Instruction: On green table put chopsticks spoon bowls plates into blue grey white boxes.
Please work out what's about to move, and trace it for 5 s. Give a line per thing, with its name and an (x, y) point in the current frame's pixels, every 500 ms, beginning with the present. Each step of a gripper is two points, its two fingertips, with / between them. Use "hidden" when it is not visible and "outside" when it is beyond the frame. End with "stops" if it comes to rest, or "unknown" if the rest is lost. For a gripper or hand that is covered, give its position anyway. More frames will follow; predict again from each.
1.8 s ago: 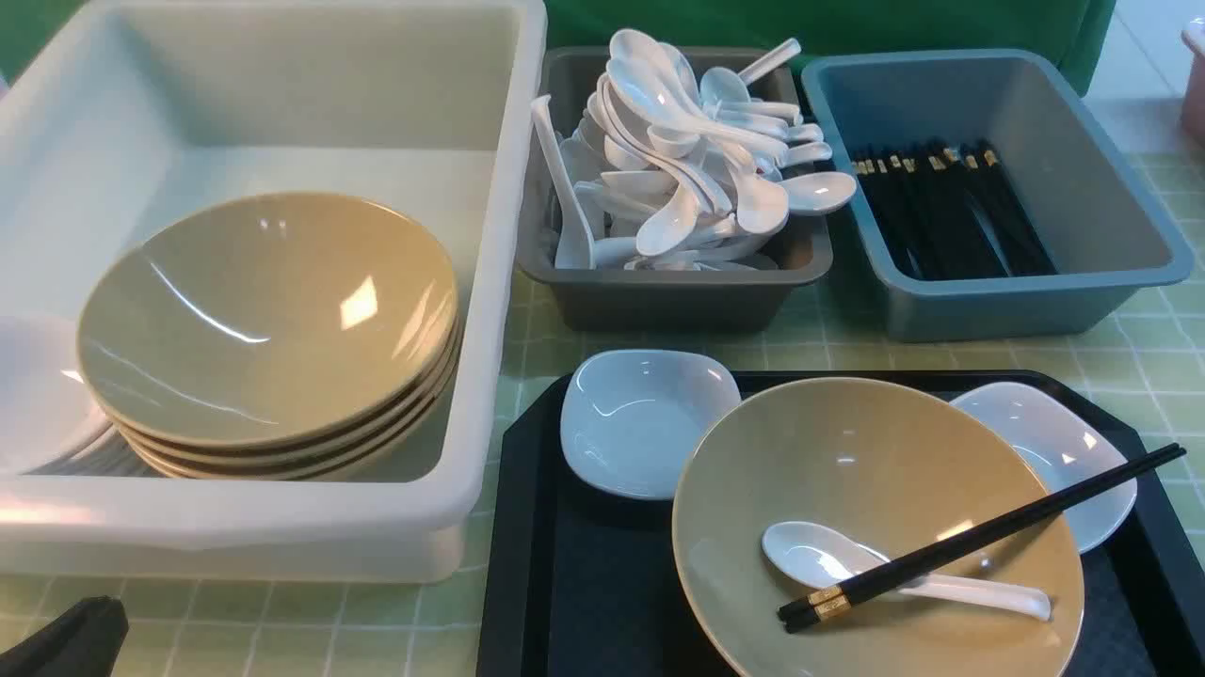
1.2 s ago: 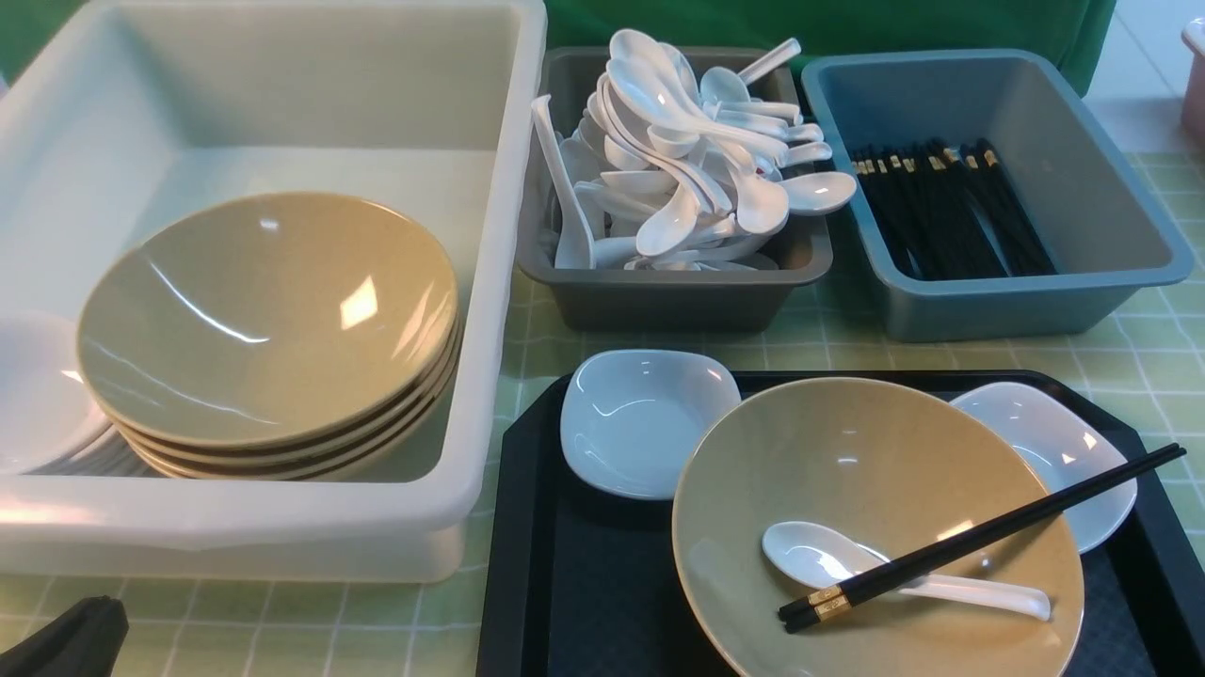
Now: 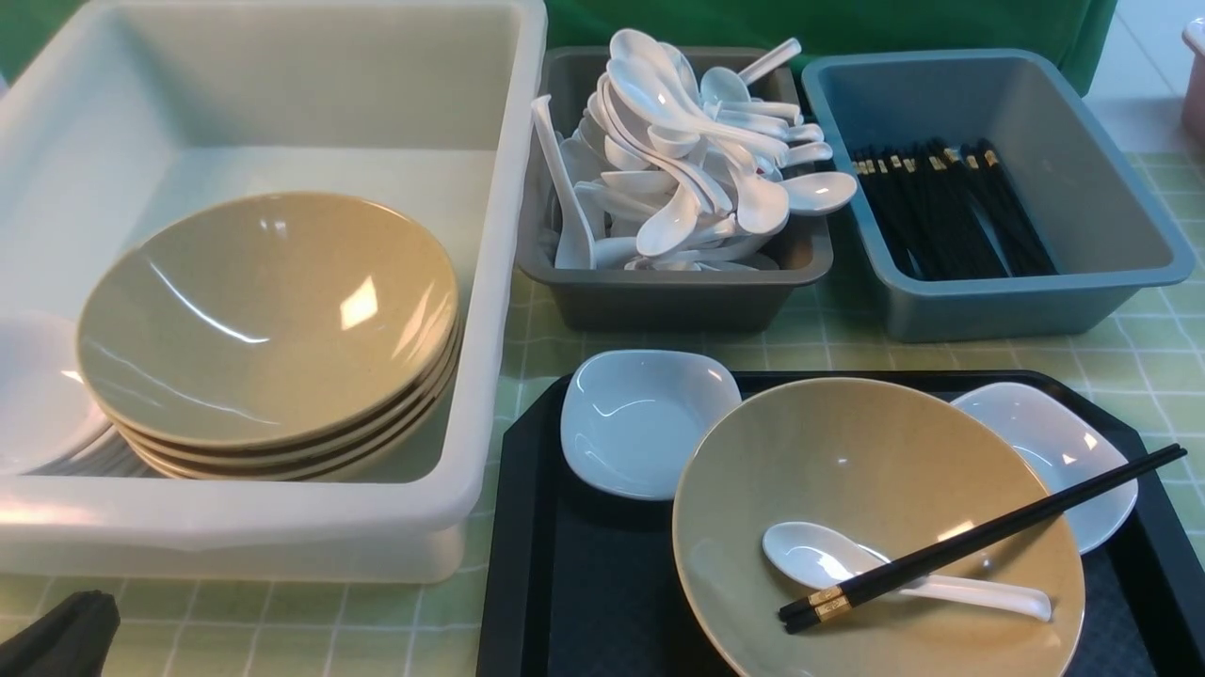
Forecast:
black chopsticks with gold bands: (983, 534) (983, 534) (983, 534) (983, 534) (983, 534) (983, 534) (984, 535) (987, 533) (988, 497) (988, 411) (996, 204)
robot's left gripper: (98, 613)/(98, 613) outside outside (154, 364)/(154, 364) (415, 518)/(415, 518) (417, 521)/(417, 521) (417, 521)/(417, 521) (418, 522)/(418, 522) (418, 522)/(418, 522) (431, 492)/(431, 492) (519, 339)/(519, 339)
robot's right gripper: outside outside outside (1190, 321)/outside (974, 500)/(970, 441) (957, 506)/(947, 450) (982, 558)/(968, 502) (987, 533)/(979, 496) (995, 529)/(991, 511) (985, 426)/(988, 411) (1008, 128)/(1022, 125)

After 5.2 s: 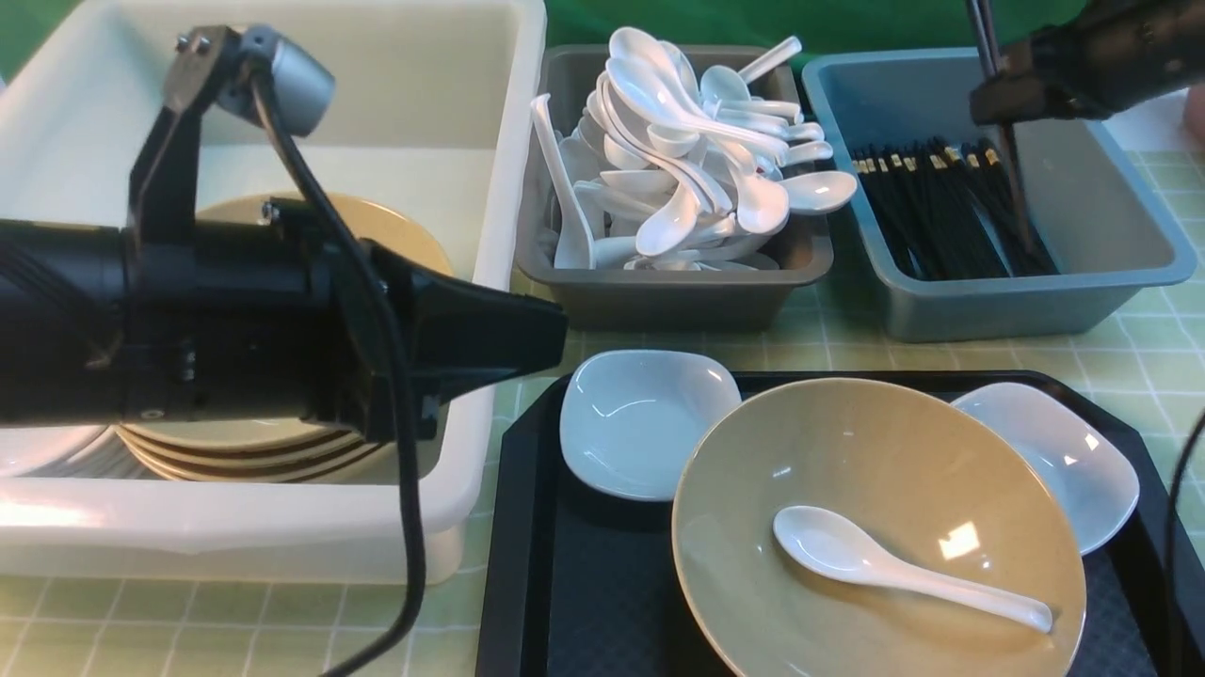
black chopsticks with gold bands: (1002, 122) (968, 147) (958, 172) (949, 197) (943, 213) stops
white soup spoon: (900, 568) (900, 568) (900, 568) (900, 568) (863, 498) (771, 323) (679, 149) (663, 90) stops
robot's left gripper: (552, 335)/(552, 335) (562, 353)/(562, 353) (534, 401)/(534, 401) (372, 433)/(372, 433) (388, 445)/(388, 445) (390, 431)/(390, 431) (389, 397)/(389, 397) (387, 398)/(387, 398) (483, 371)/(483, 371) (636, 443)/(698, 451) (681, 469)/(739, 474)
robot's right gripper: (1000, 88)/(1013, 89) (974, 155)/(987, 160) (1016, 42)/(1065, 31) (925, 479)/(947, 435) (913, 620)/(932, 571) (824, 359)/(830, 345) (644, 62)/(658, 55) (668, 66)/(724, 46) outside (1059, 344)/(1062, 341) (1136, 425)/(1139, 421)

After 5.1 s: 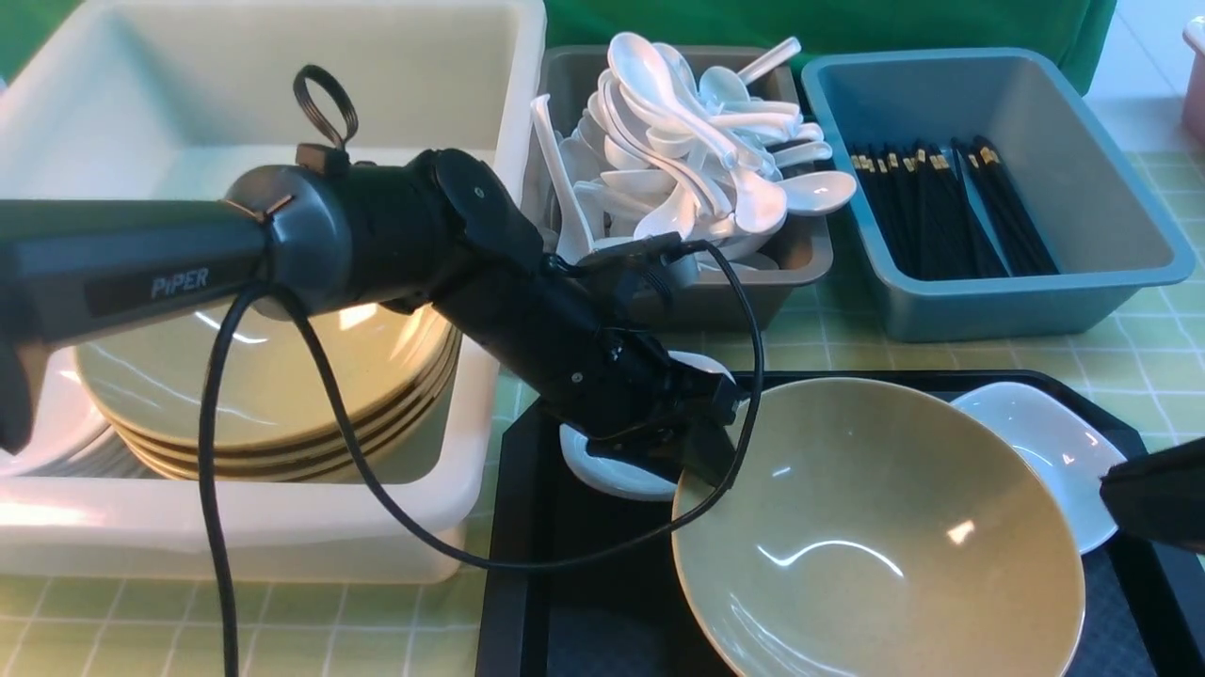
large tan bowl: (877, 538) (859, 480) (433, 124) (241, 286) (249, 294) (258, 303) stops
small white dish: (651, 423) (651, 423) (651, 423) (651, 423) (651, 423) (651, 423) (651, 423) (651, 423) (652, 423) (653, 424) (682, 443)
robot's left gripper: (695, 473)/(731, 476) (695, 388)/(697, 388) (239, 95)/(241, 93) (64, 273)/(67, 271) (59, 310)/(72, 301) (7, 348)/(98, 297) outside/(103, 245) (344, 355)/(347, 355) (391, 379)/(391, 379) (385, 397)/(385, 398) (384, 404)/(384, 404)
robot's right gripper: (1129, 442)/(1132, 438) (1096, 407)/(1100, 401) (979, 333)/(983, 326) (930, 320)/(934, 311) (929, 337)/(933, 326) (928, 338)/(934, 325) (995, 238)/(1007, 228) (1043, 299)/(1059, 291) (783, 400)/(831, 407) (737, 401)/(783, 412) (743, 422)/(748, 423)

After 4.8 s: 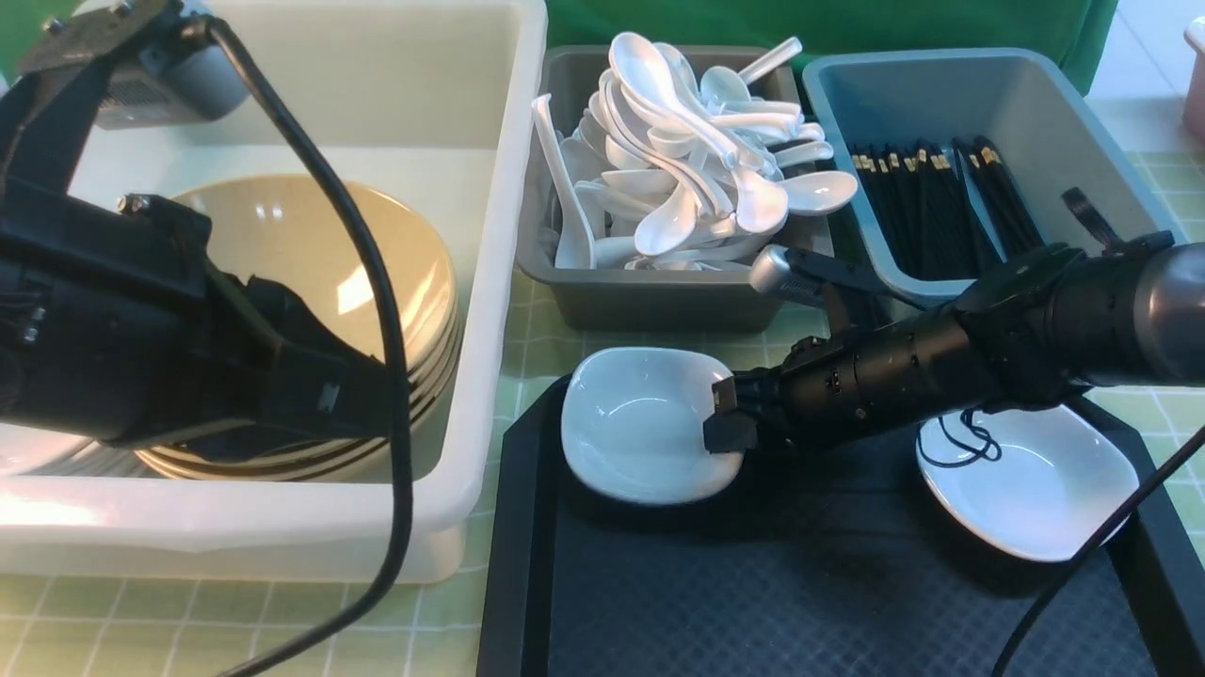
small white dish: (653, 425) (724, 471) (795, 516) (834, 544) (827, 540) (520, 291) (37, 199) (32, 276) (18, 263) (0, 319) (1, 338)
robot's left gripper: (384, 402)/(384, 402) (395, 429)/(395, 429) (598, 511)/(641, 521) (696, 524)/(769, 531) (747, 530)/(772, 531) (634, 286)/(636, 285) outside outside outside outside outside
robot's right gripper: (730, 418)/(755, 422) (871, 484)/(877, 484) (901, 505)/(922, 504) (914, 460)/(969, 445) (1029, 407)/(1089, 370) (1138, 433)/(1164, 407) outside outside stops

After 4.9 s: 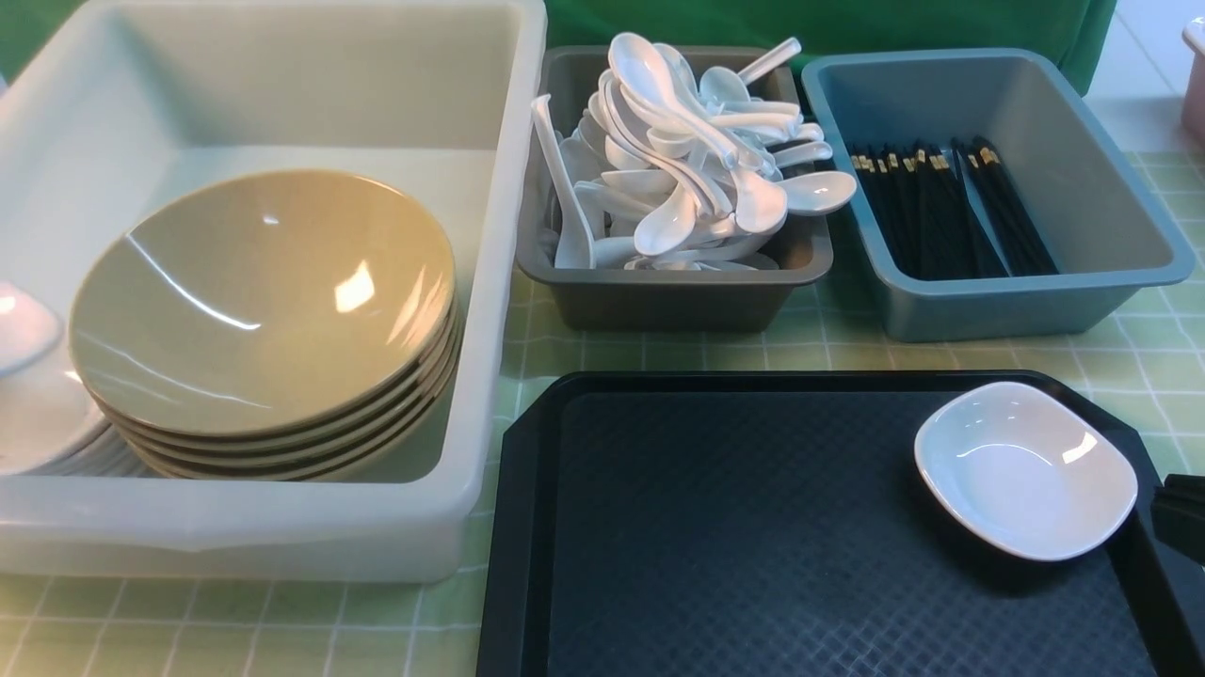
small white dish: (0, 329) (6, 376) (10, 388) stops
robot's left gripper: outside outside outside outside outside/(36, 161) (489, 294)/(548, 286) (774, 385)/(838, 388) (866, 440)/(926, 438) (931, 448)/(977, 440) (868, 406)/(900, 407) (884, 457)/(946, 459)
robot's right gripper: (1203, 460)/outside (1203, 460)/outside outside outside outside outside (1161, 481)/(1179, 469) outside outside stops

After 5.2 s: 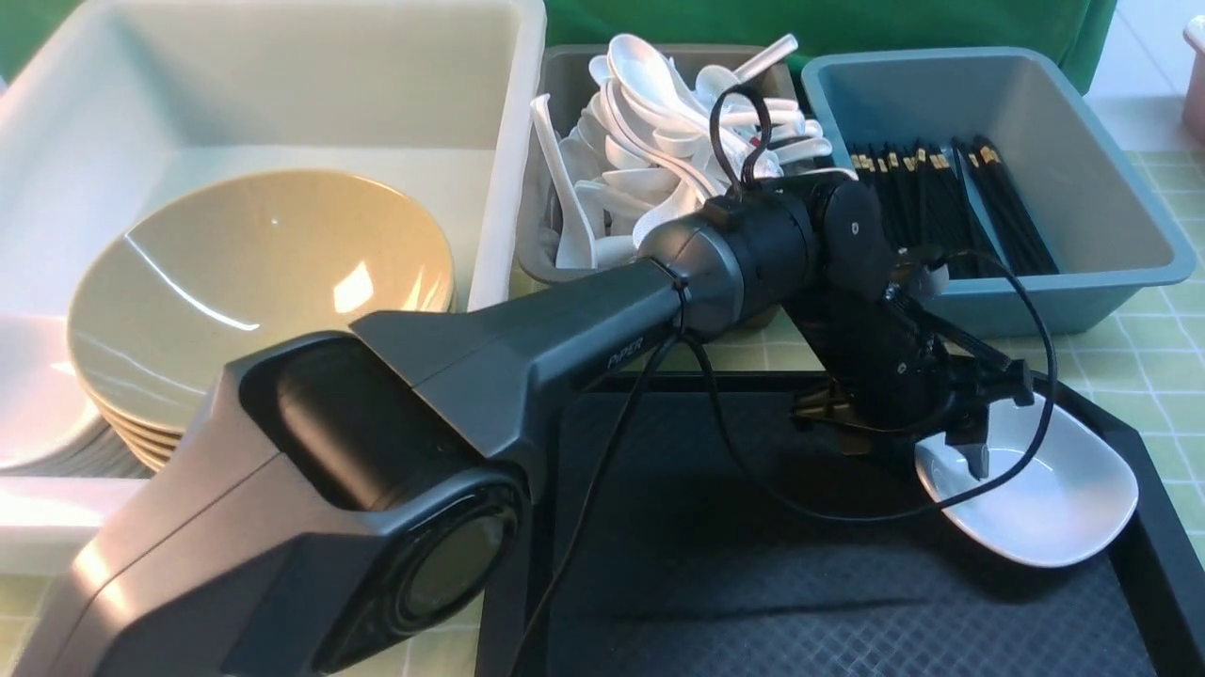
small white dish: (1026, 476) (998, 446) (515, 77) (84, 293) (0, 389) (5, 381) stops
robot's left gripper: (924, 468)/(981, 465) (917, 413)/(920, 413) outside outside outside outside (9, 74)/(88, 53) (118, 276)/(118, 276) (45, 474)/(45, 474) (77, 506)/(77, 506) (59, 589)/(59, 589)
robot's right gripper: outside outside (1136, 375)/(1170, 342) (1044, 364)/(1073, 327) (1030, 397)/(1056, 357) (1033, 401)/(1060, 361) outside outside outside stops

